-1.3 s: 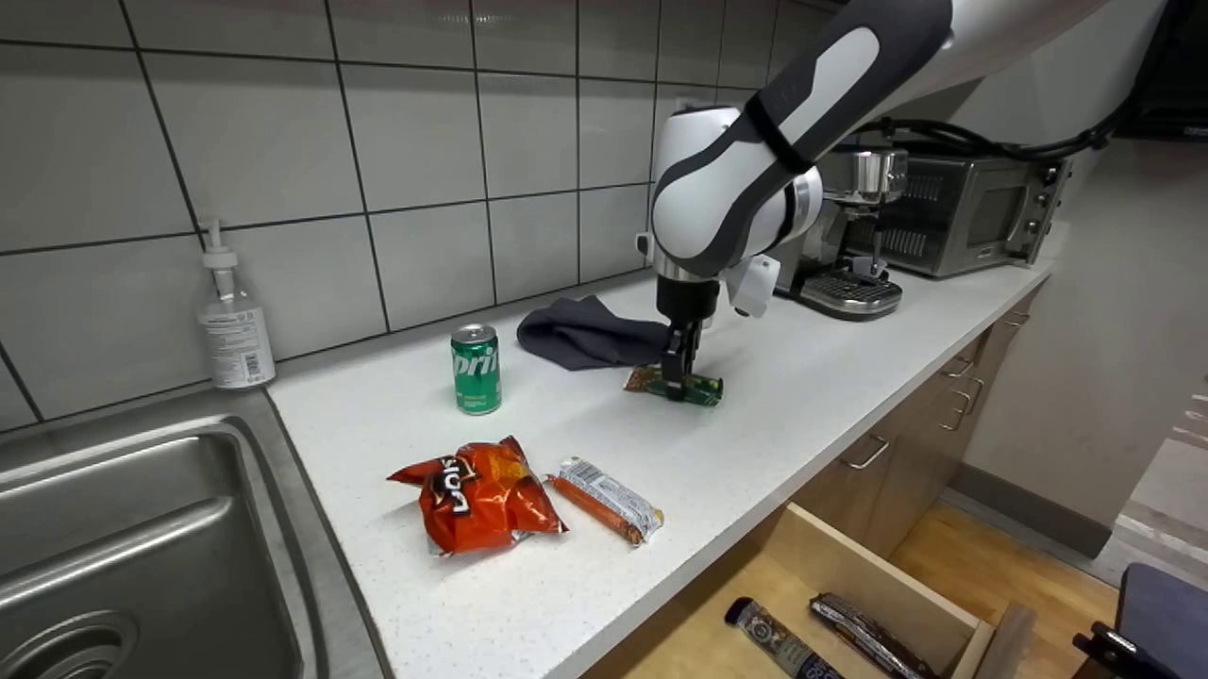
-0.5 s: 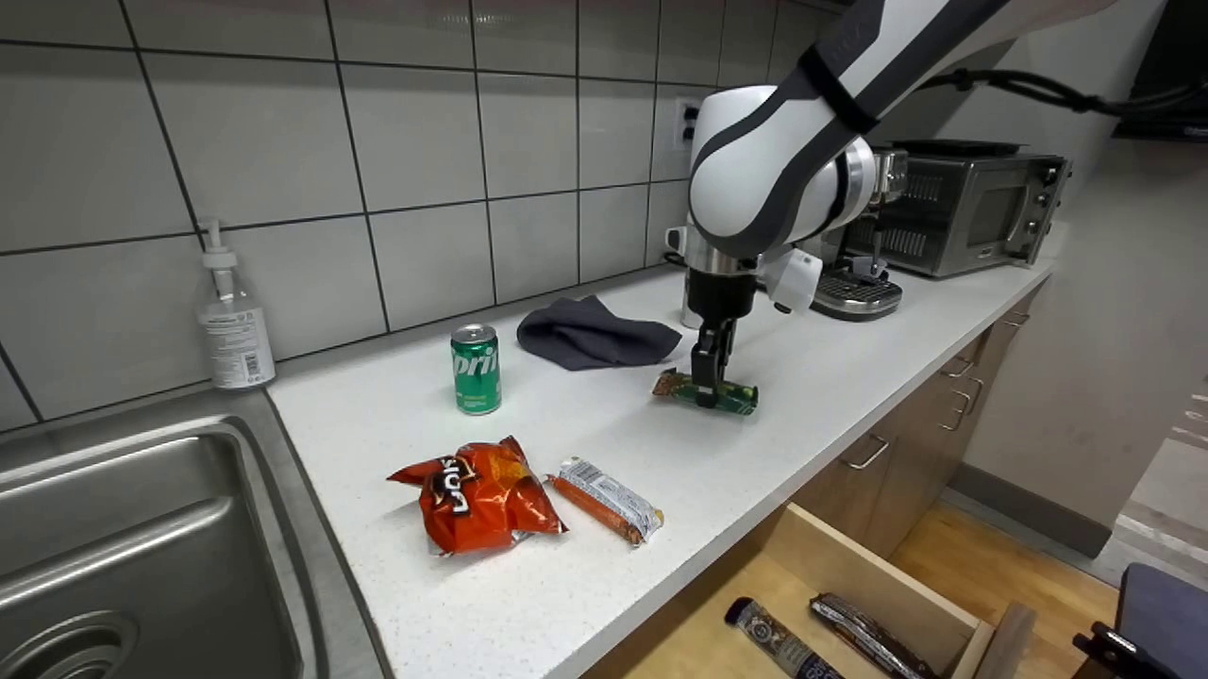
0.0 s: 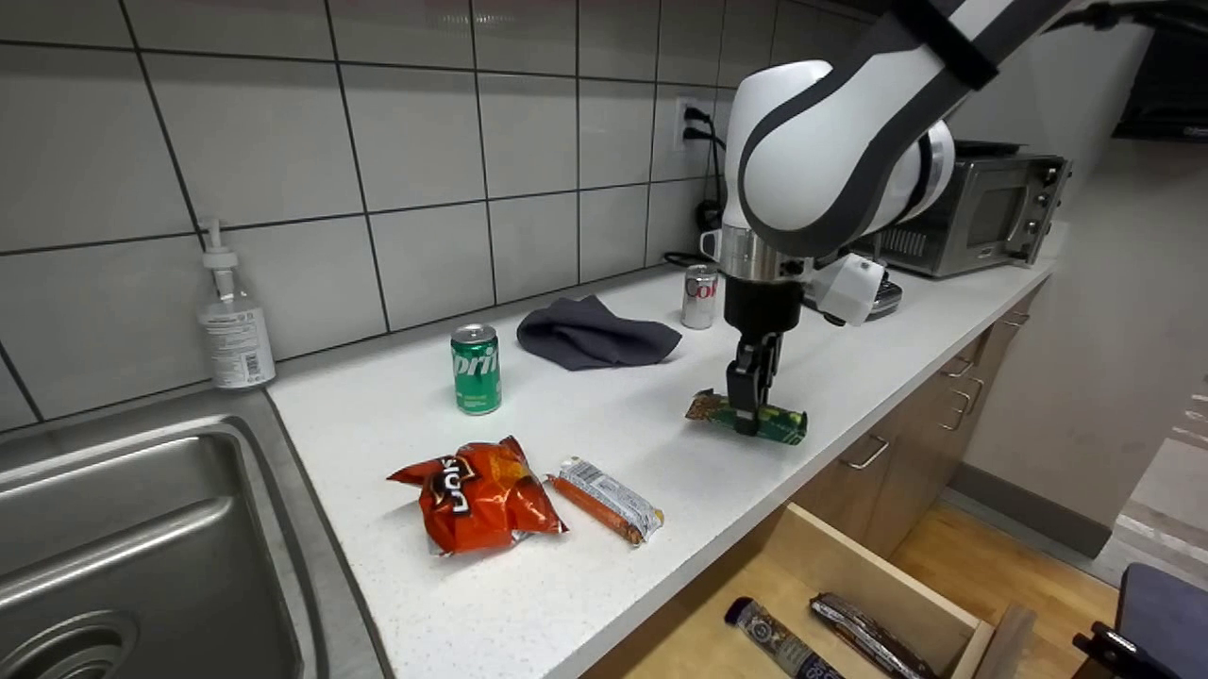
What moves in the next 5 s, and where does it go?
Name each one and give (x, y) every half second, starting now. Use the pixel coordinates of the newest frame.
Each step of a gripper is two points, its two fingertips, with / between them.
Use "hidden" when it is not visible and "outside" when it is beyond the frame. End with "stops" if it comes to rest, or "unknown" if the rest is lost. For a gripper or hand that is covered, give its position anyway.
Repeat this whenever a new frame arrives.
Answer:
green granola bar: (746, 417) (786, 475) (826, 533) (857, 584) (845, 610) (830, 632) (810, 647) (769, 677) (762, 675) stops
gripper: (755, 416)/(748, 432) (793, 462)/(786, 483) (845, 530)/(839, 558) (866, 575)/(861, 605) (852, 602)/(843, 632) (842, 626)/(831, 656) (830, 632)/(819, 663) (831, 610)/(809, 676) (824, 563)/(796, 629) (853, 527)/(837, 595) (862, 493)/(863, 566)

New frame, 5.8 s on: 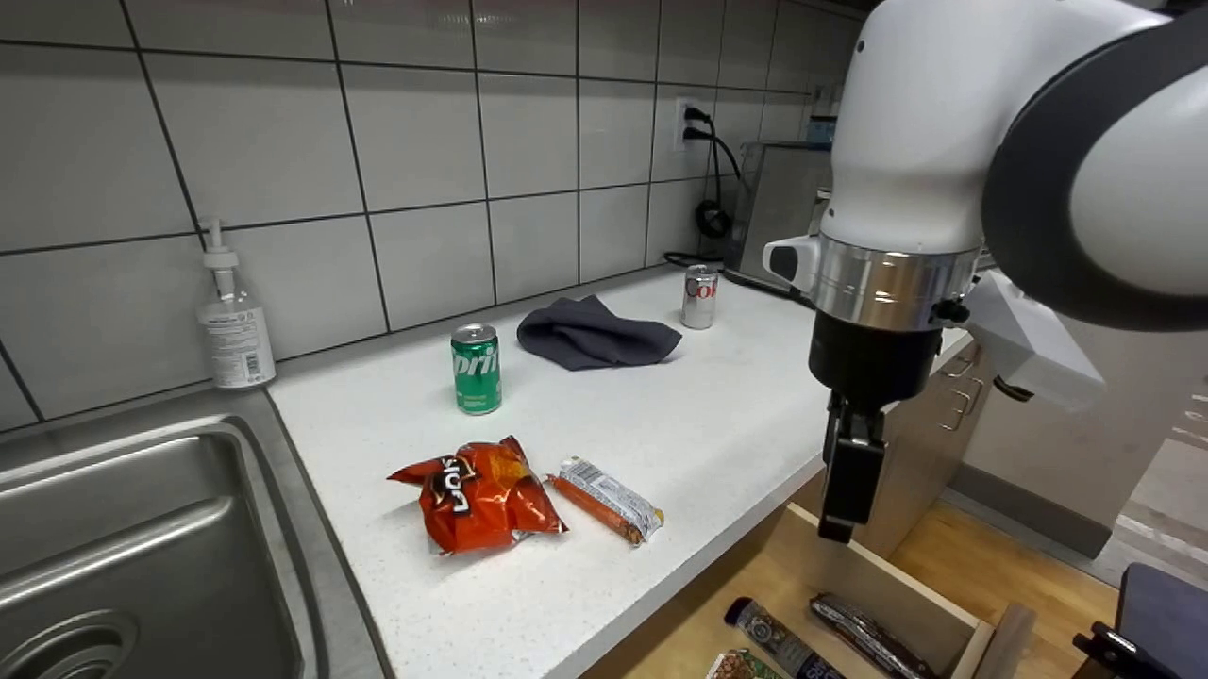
orange and white snack bar: (606, 500) (606, 500) (606, 500) (606, 500) (606, 500) (606, 500) (606, 500) (611, 497) (620, 494) (630, 495) (691, 518)
gripper: (833, 459)/(835, 533) (774, 460)/(750, 528) (714, 489)/(668, 557) (671, 487)/(611, 547) (658, 483)/(594, 536) (663, 480)/(601, 530) (654, 475)/(591, 522) (645, 484)/(600, 517) (635, 492)/(607, 512) (648, 492)/(619, 513) (706, 511)/(676, 533)

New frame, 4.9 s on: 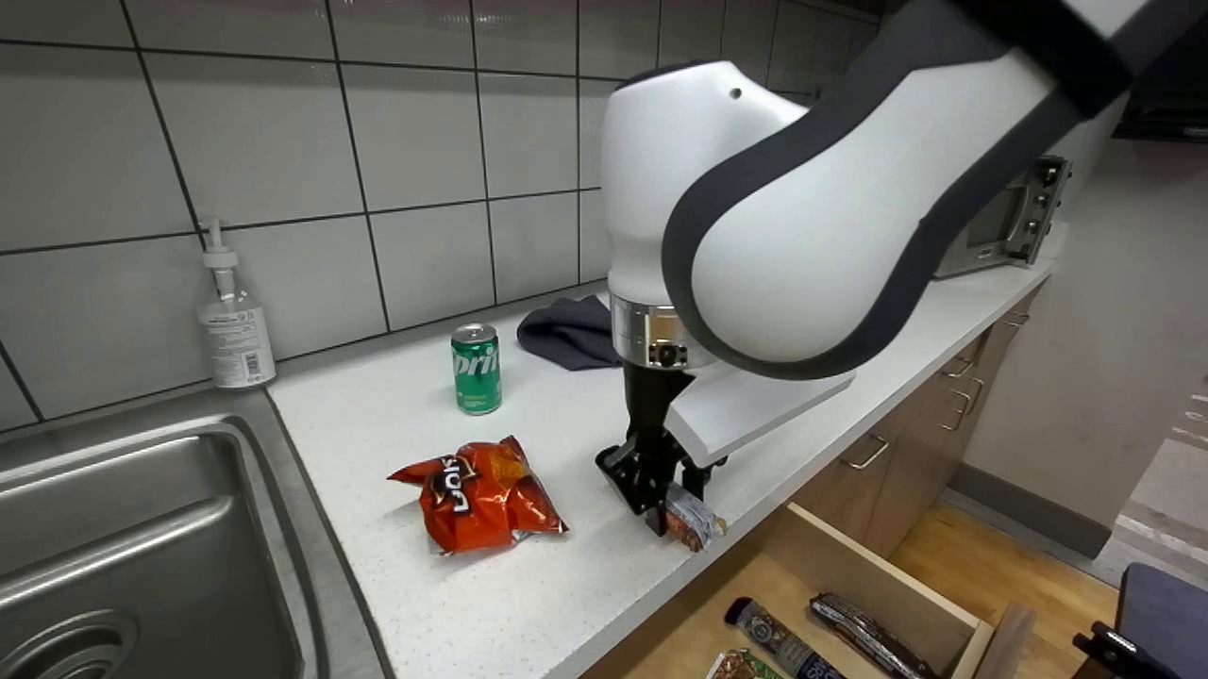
orange and white snack bar: (672, 509) (745, 543) (823, 602) (865, 625) (885, 630) (894, 644) (880, 645) (856, 634) (829, 640) (819, 647) (819, 647)
gripper: (689, 504)/(658, 526) (759, 538)/(727, 563) (824, 587)/(791, 616) (871, 608)/(837, 636) (892, 612)/(855, 638) (904, 628)/(867, 653) (894, 637)/(857, 661) (867, 623)/(832, 644) (862, 589)/(797, 625) (861, 562)/(792, 604) (901, 579)/(847, 635)

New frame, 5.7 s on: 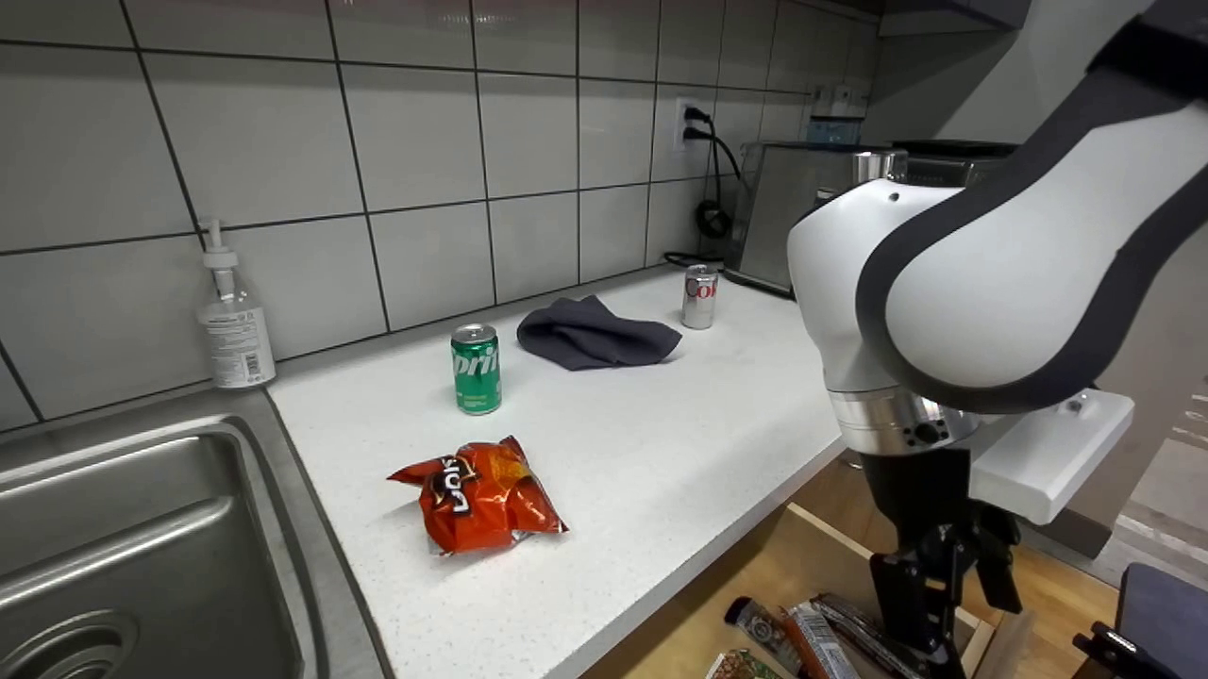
green granola bar: (755, 673) (755, 673) (755, 673) (755, 673) (755, 673) (743, 668) (725, 655) (714, 640) (705, 634) (697, 630) hidden
orange and white snack bar: (819, 647) (819, 647) (819, 647) (819, 647) (819, 647) (807, 640) (783, 626) (756, 609) (744, 601) (734, 594) hidden
wooden drawer: (815, 615) (815, 615) (815, 615) (815, 615) (815, 615) (803, 612) (780, 609) (756, 607) (744, 607) (732, 609) (720, 615)
gripper: (998, 608)/outside (1050, 648)/outside outside outside outside outside outside (902, 647)/outside (875, 629)/outside (854, 614)/outside (837, 601)/(807, 672)

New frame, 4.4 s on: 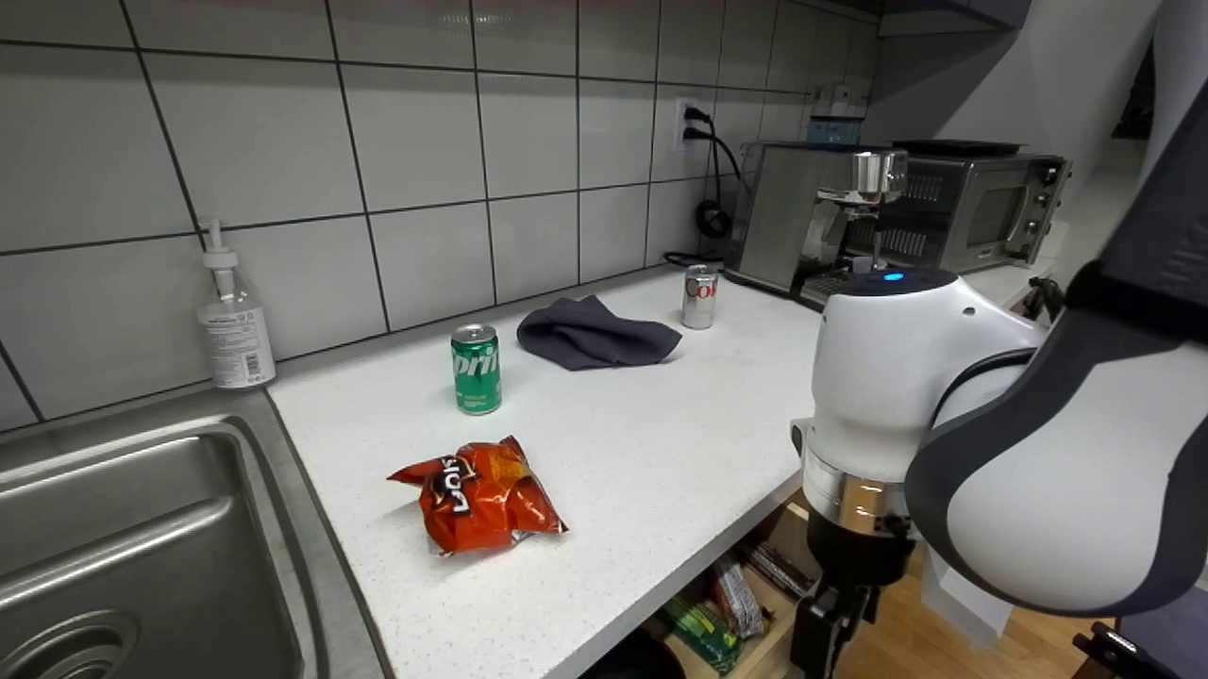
wooden drawer: (734, 607) (723, 614) (711, 621) (699, 627) (685, 630) stops
gripper: (857, 616)/outside (840, 603)/(810, 674) (820, 588)/(789, 657) (789, 566)/(754, 629) (764, 553)/(724, 611) (761, 556)/(719, 612) (761, 555)/(719, 611) (761, 531)/(717, 585) (762, 492)/(715, 543) (747, 434)/(699, 478) (746, 426)/(696, 470)

